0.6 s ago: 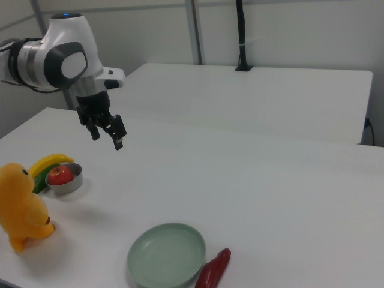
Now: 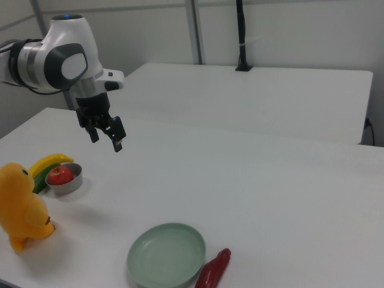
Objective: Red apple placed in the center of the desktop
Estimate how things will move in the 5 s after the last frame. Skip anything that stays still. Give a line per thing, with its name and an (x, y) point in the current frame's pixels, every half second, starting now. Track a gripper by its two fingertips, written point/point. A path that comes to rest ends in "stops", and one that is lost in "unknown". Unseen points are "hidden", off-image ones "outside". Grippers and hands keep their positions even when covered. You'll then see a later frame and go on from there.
red apple: (61, 178) (61, 178) (61, 178) (61, 178) (61, 177) (62, 175) (64, 173) (69, 162) (90, 154) (119, 154) (140, 159)
gripper: (118, 150)/(97, 142) (117, 145)/(96, 137) (98, 138)/(81, 127) (65, 156)/(47, 149) (65, 171)/(47, 166) (68, 179)/(50, 175) (68, 176)/(54, 173) (77, 163)/(64, 158) (88, 149)/(75, 144) (125, 151)/(113, 145) (146, 164)/(134, 158)

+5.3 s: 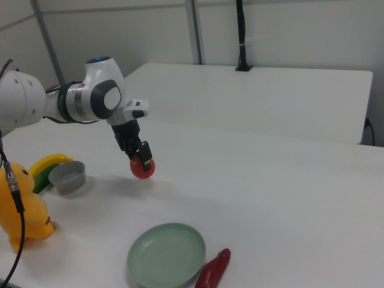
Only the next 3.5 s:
red apple: (142, 166) (147, 171) (151, 175) stops
gripper: (148, 169)/(135, 164) (154, 172)/(141, 165) (156, 179)/(143, 172) (158, 169)/(142, 161) (136, 147)/(119, 141) (114, 137)/(95, 129) (122, 140)/(103, 132) (124, 139)/(104, 132)

